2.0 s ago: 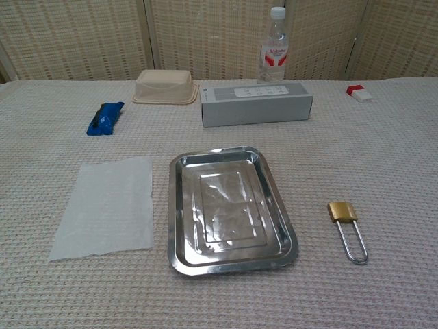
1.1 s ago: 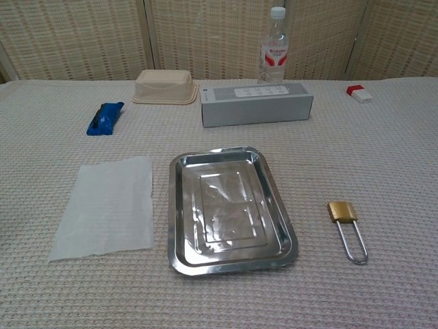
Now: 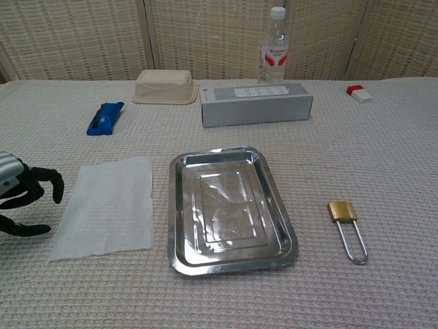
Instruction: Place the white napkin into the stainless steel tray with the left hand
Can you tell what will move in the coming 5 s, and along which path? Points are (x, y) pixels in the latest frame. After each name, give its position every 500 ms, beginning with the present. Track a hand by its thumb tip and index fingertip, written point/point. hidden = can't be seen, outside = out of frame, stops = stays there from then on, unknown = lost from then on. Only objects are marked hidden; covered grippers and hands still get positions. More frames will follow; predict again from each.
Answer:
white napkin: (109, 207) (114, 205) (125, 202) (130, 200) (124, 185) (110, 155) (135, 137) (199, 152) (212, 173) (217, 194) (236, 203)
left robot hand: (49, 229)/(58, 202) (61, 231)/(69, 203) (81, 229)/(89, 205) (92, 224)/(103, 209) (86, 195)/(102, 187) (73, 149)/(87, 138) (100, 115)/(112, 109) (167, 113)/(176, 111) (176, 154)/(190, 145) (175, 182)/(190, 171) (199, 195)/(215, 187)

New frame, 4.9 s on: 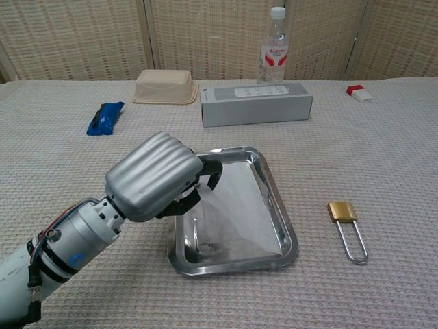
white napkin: (234, 204) (240, 203) (238, 213) (239, 213) (240, 213) (240, 213) (239, 212) (236, 209) (233, 208) stops
left robot hand: (198, 193)/(211, 188) (200, 207)/(233, 178) (196, 223)/(246, 157) (181, 222)/(227, 171) (189, 230)/(230, 211) (203, 253)/(241, 243) (202, 260)/(238, 251) (196, 256)/(229, 248) (186, 253)/(216, 246) (179, 247)/(208, 240) (191, 246)/(228, 232)

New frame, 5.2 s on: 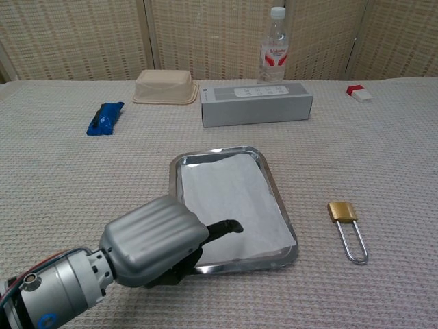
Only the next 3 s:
left robot hand: (200, 249)/(242, 230) (204, 257)/(245, 239) (202, 258)/(236, 247) (201, 249)/(234, 240) (200, 237)/(241, 223) (105, 161)/(152, 136) outside

